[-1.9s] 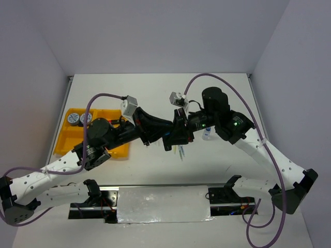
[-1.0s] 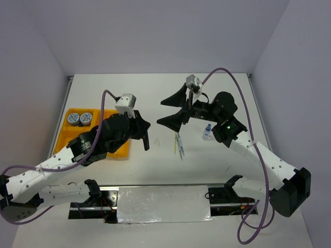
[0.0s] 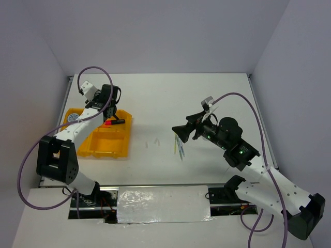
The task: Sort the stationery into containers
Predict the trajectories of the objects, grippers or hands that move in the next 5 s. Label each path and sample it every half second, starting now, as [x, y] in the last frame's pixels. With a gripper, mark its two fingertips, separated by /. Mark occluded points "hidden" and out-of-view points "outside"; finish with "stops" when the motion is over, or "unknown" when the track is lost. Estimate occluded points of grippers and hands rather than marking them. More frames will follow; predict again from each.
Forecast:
black highlighter with blue cap: [113, 114] [114, 122] [114, 125] hidden hidden hidden hidden [114, 125] stops
blue pen: [181, 145] [181, 145] [181, 145] [181, 145] [181, 145] [183, 145] [185, 142] [188, 139] [186, 141] [182, 143] [166, 146]
clear pen cap: [146, 144] [146, 144] [146, 144] [146, 144] [146, 144] [146, 144] [146, 144] hidden hidden hidden [154, 118]
robot's left gripper: [99, 108]/[104, 103] [95, 115]/[108, 102] [120, 124]/[139, 125] [113, 133]/[131, 135] [112, 133]/[131, 135] [112, 133]/[131, 135] [135, 140]/[151, 140] [138, 142]/[148, 141] [142, 142]/[145, 142] [143, 141]/[144, 141] [155, 114]/[156, 114]
robot's right gripper: [173, 127]/[186, 118] [173, 127]/[188, 124] [180, 138]/[186, 137] [179, 140]/[184, 138] [179, 141]/[183, 140] [182, 142]/[184, 142] [187, 139]/[187, 139] [188, 137]/[188, 137] [186, 139]/[186, 139] [179, 141]/[179, 141] [165, 144]/[165, 144]

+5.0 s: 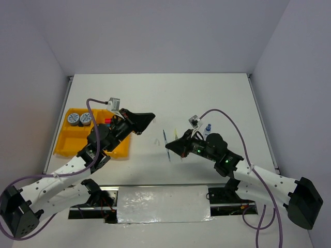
blue pen: [167, 146] [162, 144] [163, 143] [164, 141] [164, 139] [164, 136] [162, 133] stops
clear pen cap: [154, 118] [159, 121] [160, 122] [162, 123] [161, 123] [159, 120] [157, 118] stops
robot's left gripper: [153, 114]/[154, 114] [157, 116]/[158, 116] [159, 116]/[159, 117] [160, 117]/[161, 118] [161, 120]/[161, 120] [158, 117]/[161, 119] [160, 122]/[163, 125] [163, 127]/[163, 127] [158, 114]/[164, 125] [157, 109]/[163, 117] [161, 117]/[161, 117]
robot's right gripper: [166, 145]/[166, 145] [162, 143]/[162, 143] [163, 142]/[163, 142] [164, 140]/[164, 140] [163, 138]/[163, 138] [163, 134]/[163, 134] [161, 132]/[161, 132] [154, 135]/[155, 134] stops

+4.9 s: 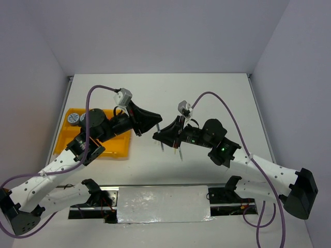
blue pen: [160, 135] [158, 132] [157, 132] [140, 124] [117, 130] hidden [106, 146] [106, 146] [106, 146] [106, 146] hidden
clear pen cap: [158, 121] [153, 118] [150, 119] [142, 109] hidden hidden [98, 142] hidden hidden hidden hidden
robot's left gripper: [160, 116]/[162, 118] [158, 113]/[158, 114] [154, 117]/[154, 117] [103, 102]/[123, 95] [92, 102]/[114, 98] [95, 105]/[117, 103] [95, 106]/[117, 104] [115, 120]/[136, 122] [115, 132]/[135, 135] [115, 133]/[135, 136] [121, 135]/[140, 137]
robot's right gripper: [153, 136]/[153, 134] [152, 130]/[152, 128] [151, 133]/[151, 132] [138, 122]/[138, 120] [108, 130]/[109, 129] [106, 140]/[111, 134] [125, 130]/[133, 122] [178, 141]/[185, 139] [178, 147]/[183, 146] [178, 149]/[182, 148] [181, 149]/[182, 149]

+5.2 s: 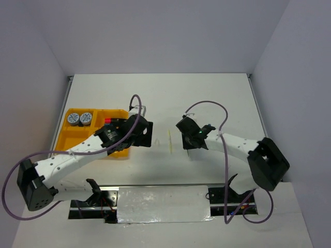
green pen: [187, 146] [193, 138] [194, 141] [194, 140] [194, 140] [184, 145] [170, 148] [168, 145] [167, 144] [167, 144] [168, 140]
yellow pen: [170, 142] [165, 141] stops
clear pen cap: [156, 141] hidden hidden hidden hidden hidden [163, 122] [165, 121] [165, 121] [166, 123] [168, 124]
robot's left gripper: [130, 137]/[149, 139] [146, 138]/[155, 140] [148, 137]/[157, 139] [149, 139]/[157, 140] [150, 140]/[155, 141] [152, 138]/[152, 138] [166, 123]/[166, 123] [164, 122]/[164, 122] [165, 122]/[165, 122] [166, 124]/[166, 124] [168, 126]/[168, 126]
robot's right gripper: [187, 146]/[188, 146] [194, 141]/[195, 141] [194, 144]/[195, 144] [194, 144]/[195, 143] [195, 143]/[196, 143] [185, 148]/[186, 148] [166, 153]/[166, 153] [168, 147]/[168, 146] [167, 148]/[167, 148] [167, 147]/[167, 147] [168, 144]/[169, 143]

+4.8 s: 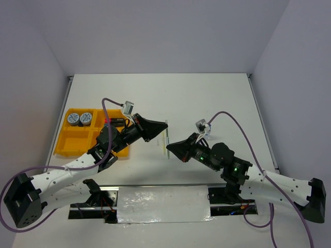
green pen: [168, 142] [169, 139] [166, 138] [165, 138] [164, 143] [162, 142] [162, 141] [162, 132] [162, 132] [148, 127] [118, 126]
clear pen cap: [167, 124] [169, 124] [166, 123] [163, 124] [161, 131] [158, 129] hidden hidden hidden [151, 114] hidden
robot's left gripper: [167, 124]/[167, 124] [169, 125]/[170, 126] [167, 130]/[170, 135] [169, 135]/[170, 136] [168, 137]/[170, 145] [161, 115]/[170, 129] [163, 123]/[166, 126] [164, 118]/[164, 119] [166, 120]/[166, 120] [129, 110]/[148, 110] [80, 105]/[99, 97]
robot's right gripper: [167, 145]/[168, 145] [168, 141]/[168, 141] [166, 139]/[167, 138] [163, 143]/[164, 140] [160, 149]/[160, 147] [158, 146]/[159, 144] [159, 143]/[159, 142] [158, 133]/[159, 132] [162, 135]/[163, 133] [150, 125]/[151, 123] [114, 126]/[115, 125]

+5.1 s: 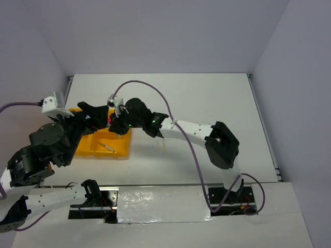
green pen: [114, 126] [111, 144] [111, 146] hidden hidden hidden hidden hidden hidden hidden hidden
yellow pen: [163, 142] [163, 142] [163, 142] [163, 142] [163, 142] [168, 142] [180, 143] [185, 144] [185, 144] [177, 152] [166, 149]
clear pen cap: [158, 143] [158, 143] [158, 143] [158, 143] [158, 143] [158, 143] hidden hidden hidden [159, 123] [159, 124]
robot's left gripper: [88, 110]/[108, 105] [88, 114]/[107, 111] [105, 121]/[126, 121] [116, 132]/[136, 135] [118, 133]/[137, 136] [122, 137]/[141, 137] [141, 142]/[158, 141] [149, 143]/[161, 143] [154, 142]/[158, 141] [157, 136]/[157, 136] [159, 126]/[159, 126]
robot's right gripper: [109, 130]/[110, 129] [107, 147]/[114, 137] [145, 123]/[156, 120] [165, 136]/[174, 134] [163, 139]/[170, 138] [167, 141]/[168, 140] [179, 138]/[180, 138] [184, 142]/[185, 142] [184, 142]/[185, 142] [176, 150]/[177, 150] [162, 151]/[163, 151]

